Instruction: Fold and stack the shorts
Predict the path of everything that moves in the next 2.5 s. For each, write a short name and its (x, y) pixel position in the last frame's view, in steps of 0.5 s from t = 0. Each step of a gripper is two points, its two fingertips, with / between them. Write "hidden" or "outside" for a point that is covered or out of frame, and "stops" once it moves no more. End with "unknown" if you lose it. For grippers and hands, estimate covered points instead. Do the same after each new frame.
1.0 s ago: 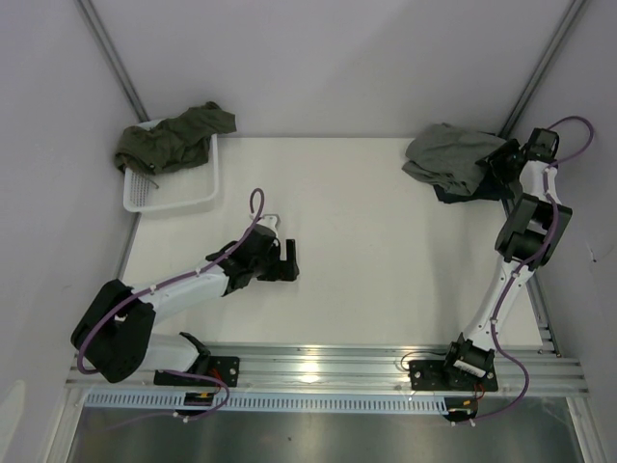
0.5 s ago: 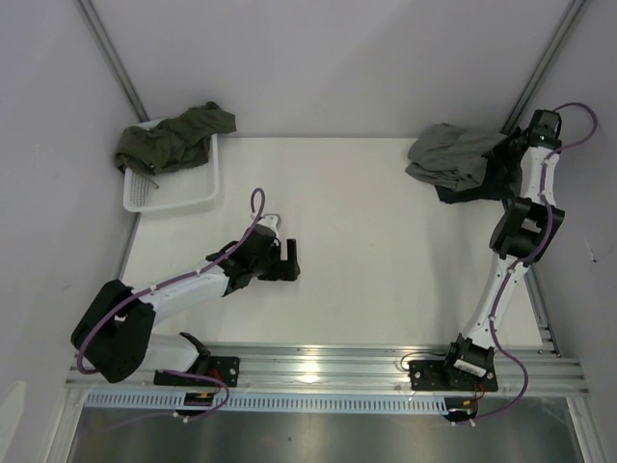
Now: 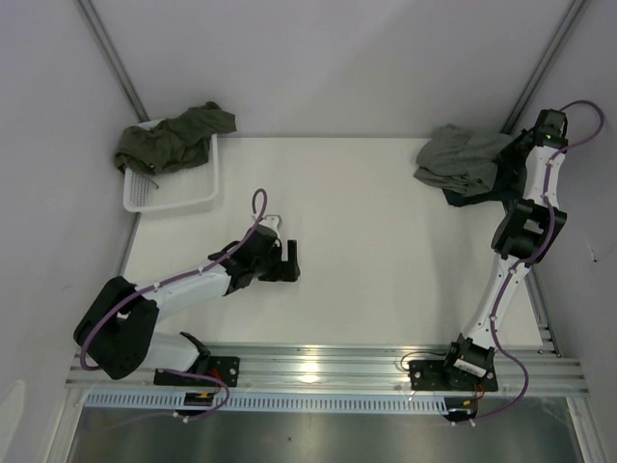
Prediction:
grey folded shorts: (465, 160) (470, 161) (476, 162) stops
robot's left gripper: (269, 270)/(298, 272) (271, 271)/(299, 273) (272, 271)/(300, 273) (272, 271)/(300, 273) (276, 269)/(305, 273) (261, 259)/(291, 263)
robot's right gripper: (497, 164)/(497, 164) (507, 165)/(507, 165) (516, 159)/(518, 161) (510, 148)/(523, 157) (473, 138)/(475, 139) (413, 172)/(441, 176)

